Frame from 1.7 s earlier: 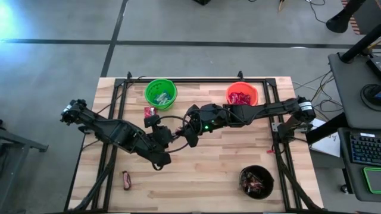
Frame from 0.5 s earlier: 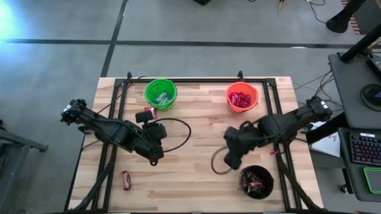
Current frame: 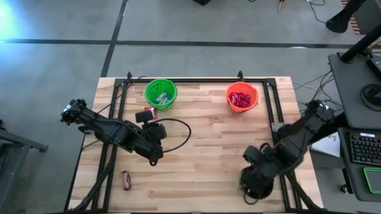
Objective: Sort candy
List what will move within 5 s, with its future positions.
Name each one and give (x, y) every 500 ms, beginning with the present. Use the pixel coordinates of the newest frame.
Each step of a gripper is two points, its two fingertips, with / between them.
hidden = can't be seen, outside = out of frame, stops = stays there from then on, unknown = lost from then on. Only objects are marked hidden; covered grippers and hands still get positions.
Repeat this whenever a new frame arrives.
robot's left gripper: (162, 129)/(163, 134) (162, 129)/(163, 134) (161, 131)/(163, 136) (156, 138)/(158, 143) (147, 143)/(150, 147) (136, 157)/(142, 160) (121, 176)/(129, 178) (127, 182)/(135, 183) (125, 179)/(132, 179) (121, 176)/(127, 176) (123, 182)/(129, 182)
robot's right gripper: (251, 173)/(252, 173) (257, 177)/(259, 175) (251, 177)/(256, 171) (238, 159)/(241, 154) (234, 143)/(238, 137) (237, 141)/(240, 134) (237, 142)/(240, 135) (239, 146)/(241, 139) (239, 147)/(241, 140) (241, 150)/(243, 143) (241, 150)/(242, 144)

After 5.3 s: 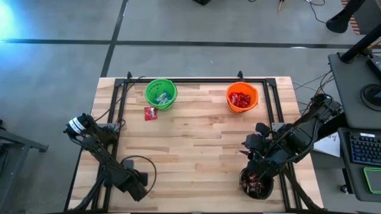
brown wrapped candy bar: hidden hidden (150, 178) (165, 162) (182, 149) (197, 146) (205, 142) (206, 141) (206, 140) (208, 140) (224, 149)
robot's left gripper: (124, 182)/(130, 182) (129, 183)/(129, 183) (147, 183)/(147, 184) (165, 165)/(165, 165) (184, 146)/(184, 146) (198, 146)/(198, 146) (208, 144)/(208, 144) (208, 146)/(208, 146) (209, 143)/(209, 144) (204, 136)/(204, 141) (193, 132)/(193, 140)
robot's right gripper: (241, 151)/(242, 145) (240, 152)/(242, 146) (236, 157)/(236, 150) (227, 166)/(226, 159) (220, 157)/(221, 150) (215, 149)/(216, 140) (210, 148)/(212, 138) (207, 146)/(209, 136) (207, 140)/(208, 140) (210, 140)/(210, 140) (226, 150)/(226, 150)

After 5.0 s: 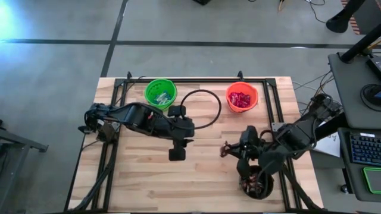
brown wrapped candy bar: (224, 149) (246, 163) (252, 173) (255, 178) stops
robot's left gripper: (193, 132)/(193, 140) (184, 131)/(184, 139) (183, 131)/(183, 139) (183, 131)/(183, 139) (179, 131)/(179, 138) (179, 121)/(180, 128) (176, 99)/(179, 105) (163, 93)/(168, 98) (146, 106)/(151, 110) (143, 114)/(146, 119) (142, 118)/(146, 121)
robot's right gripper: (226, 150)/(226, 150) (247, 163)/(247, 163) (262, 179)/(262, 179) (262, 182)/(262, 181) (259, 182)/(262, 176) (239, 156)/(243, 150) (235, 138)/(238, 131) (246, 113)/(250, 106) (251, 109)/(255, 102) (250, 110)/(253, 104) (249, 112)/(253, 105)

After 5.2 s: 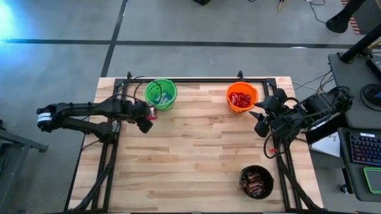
robot's left gripper: (141, 117)/(145, 120) (139, 111)/(143, 114) (142, 106)/(146, 109) (140, 118)/(144, 121) (143, 115)/(148, 119) (145, 118)/(149, 120) (145, 120)/(145, 120) (146, 120)/(146, 120) (142, 120)/(142, 120) (149, 117)/(149, 117) (148, 119)/(151, 120)
robot's right gripper: (249, 112)/(253, 105) (249, 112)/(253, 105) (249, 112)/(253, 105) (249, 112)/(253, 105) (248, 114)/(252, 108) (248, 117)/(252, 110) (247, 118)/(251, 112) stops

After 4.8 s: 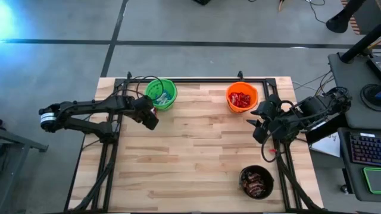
robot's left gripper: (149, 120)/(151, 121) (149, 118)/(153, 120) (147, 119)/(151, 122) (147, 117)/(151, 119) (147, 116)/(152, 118) (147, 117)/(151, 119) (144, 119)/(148, 120) (146, 120)/(147, 121) (143, 123)/(146, 125) (142, 117)/(147, 120) (146, 117)/(151, 120)

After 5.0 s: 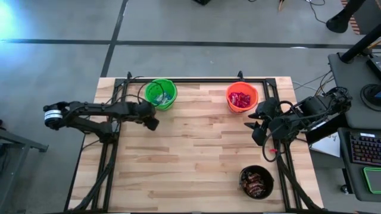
red candy packet: hidden (147, 121) (147, 121) hidden hidden hidden hidden (165, 116) (173, 116) (181, 115) (188, 111)
robot's left gripper: (146, 117)/(151, 120) (149, 118)/(154, 120) (147, 120)/(153, 122) (147, 121)/(153, 123) (148, 124)/(150, 125) (150, 128)/(150, 128) (159, 125)/(159, 125) (164, 120)/(164, 120) (174, 121)/(174, 121) (181, 122)/(181, 122) (189, 113)/(189, 113)
robot's right gripper: (245, 124)/(248, 117) (245, 124)/(248, 117) (246, 126)/(248, 120) (246, 129)/(248, 123) (246, 130)/(248, 123) (246, 129)/(248, 124) (238, 131)/(239, 126) (226, 134)/(227, 129) (209, 126)/(211, 120) (197, 107)/(199, 103) (192, 109)/(196, 102)

